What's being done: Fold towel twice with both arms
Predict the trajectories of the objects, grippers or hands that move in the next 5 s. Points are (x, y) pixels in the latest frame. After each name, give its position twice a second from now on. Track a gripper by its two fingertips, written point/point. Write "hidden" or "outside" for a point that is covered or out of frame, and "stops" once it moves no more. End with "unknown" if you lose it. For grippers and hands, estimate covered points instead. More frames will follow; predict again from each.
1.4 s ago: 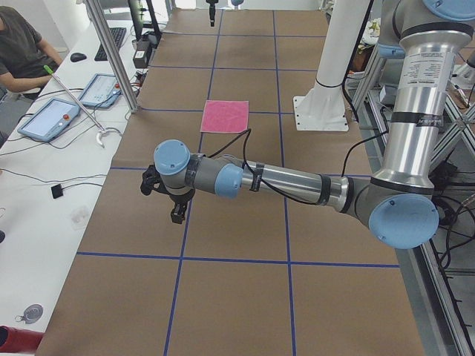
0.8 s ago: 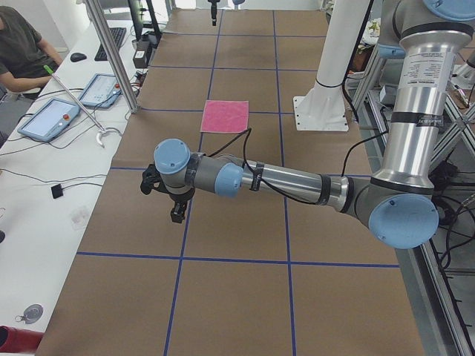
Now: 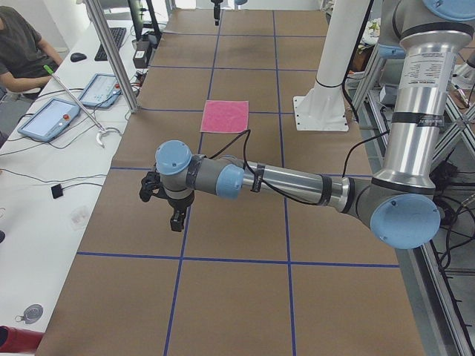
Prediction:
robot's left gripper: (182, 230)/(189, 205) (189, 239)/(195, 214) (190, 242)/(194, 217) (192, 241)/(194, 216) (194, 241)/(196, 216) (195, 241)/(197, 216) (200, 227)/(202, 203) (204, 208)/(204, 185) (207, 201)/(206, 179) (205, 196)/(205, 174) (205, 194)/(205, 172)
robot's right gripper: (218, 26)/(220, 21) (222, 23)/(225, 18) (223, 21)/(227, 16) (224, 20)/(228, 14) (226, 22)/(229, 15) (228, 22)/(230, 15) (229, 25)/(231, 18) (234, 38)/(236, 32) (241, 57)/(244, 52) (245, 78)/(252, 73) (244, 91)/(254, 87)

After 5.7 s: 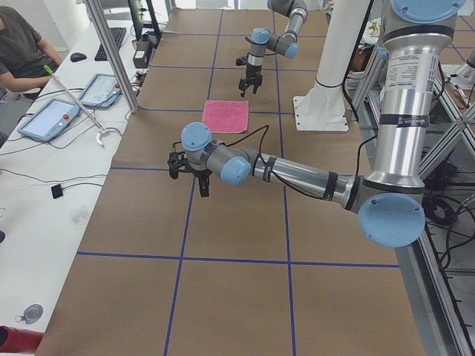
robot's left gripper: (205, 193)/(205, 172) (206, 192)/(205, 171) (206, 191)/(205, 169) (206, 190)/(205, 169) (206, 190)/(205, 169) (206, 190)/(205, 169) (206, 190)/(205, 169) (206, 180)/(205, 159) (211, 152)/(207, 134) (224, 134)/(218, 118) (245, 127)/(238, 114)
robot's right gripper: (242, 97)/(253, 94) (244, 100)/(254, 96) (244, 101)/(253, 98) (244, 102)/(252, 99) (244, 103)/(251, 101) (246, 103)/(249, 102) (247, 102)/(247, 102) (246, 100)/(246, 100) (248, 95)/(248, 95) (249, 92)/(249, 92) (252, 91)/(252, 91)

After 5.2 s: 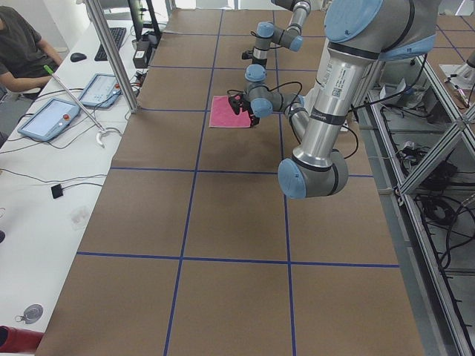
robot's left gripper: (251, 125)/(243, 112) (258, 124)/(251, 112) (260, 125)/(254, 115) (260, 126)/(256, 119) (259, 127)/(256, 121) stops

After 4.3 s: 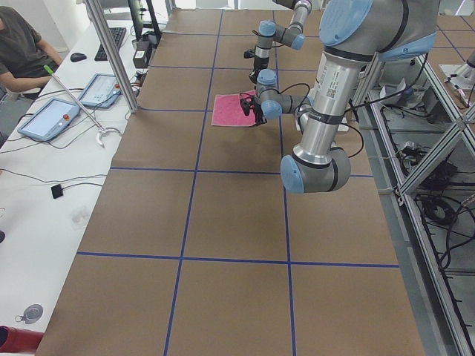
robot's left gripper: (257, 125)/(256, 122) (257, 125)/(256, 123) (257, 126)/(256, 123) (257, 121)/(257, 121) (256, 115)/(256, 115) (257, 108)/(257, 108) (245, 105)/(245, 105) (234, 107)/(234, 107) (225, 110)/(225, 110) (219, 112)/(219, 112) (219, 113)/(219, 113)
robot's right gripper: (256, 91)/(256, 91) (256, 91)/(256, 91) (256, 91)/(256, 91) (256, 91)/(256, 91) (256, 90)/(256, 90) (257, 86)/(257, 86) (244, 82)/(244, 82) (232, 84)/(232, 84) (226, 86)/(226, 86) (221, 87)/(221, 87) (219, 88)/(219, 88)

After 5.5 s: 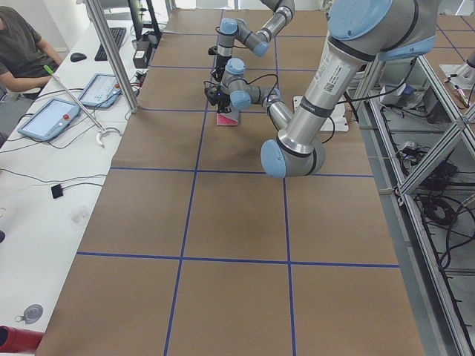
robot's left gripper: (219, 113)/(219, 113) (218, 114)/(218, 114) (217, 113)/(217, 113) (218, 117)/(215, 111) (219, 118)/(211, 105) stops
robot's right gripper: (219, 88)/(219, 88) (222, 88)/(222, 88) (222, 88)/(222, 88) (221, 88)/(223, 88) (218, 88)/(225, 87) (226, 89)/(233, 88) (232, 92)/(238, 91) (233, 94)/(239, 93) (234, 95)/(239, 94) (235, 94)/(236, 94) (238, 93)/(238, 93)

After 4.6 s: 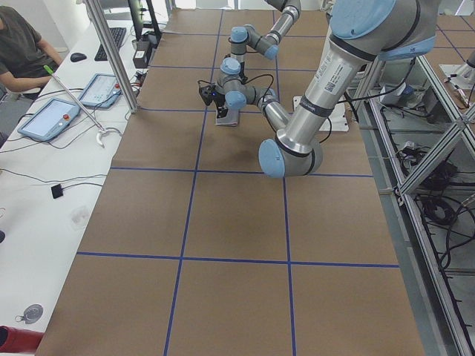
pink and grey towel: (228, 111) (231, 112) (235, 113) (240, 114) (246, 115) stops
robot's left gripper: (217, 118)/(210, 104) (217, 116)/(210, 102) (219, 112)/(211, 98) (222, 107)/(214, 93) (222, 106)/(214, 91) (226, 110)/(218, 95) (245, 115)/(235, 102) (271, 119)/(260, 108) (280, 120)/(270, 111) stops
robot's right gripper: (235, 94)/(235, 94) (241, 93)/(241, 93) (255, 98)/(255, 98) (266, 104)/(266, 104) (269, 107)/(269, 107) (262, 105)/(269, 104) (231, 85)/(247, 84) (218, 80)/(233, 79) stops

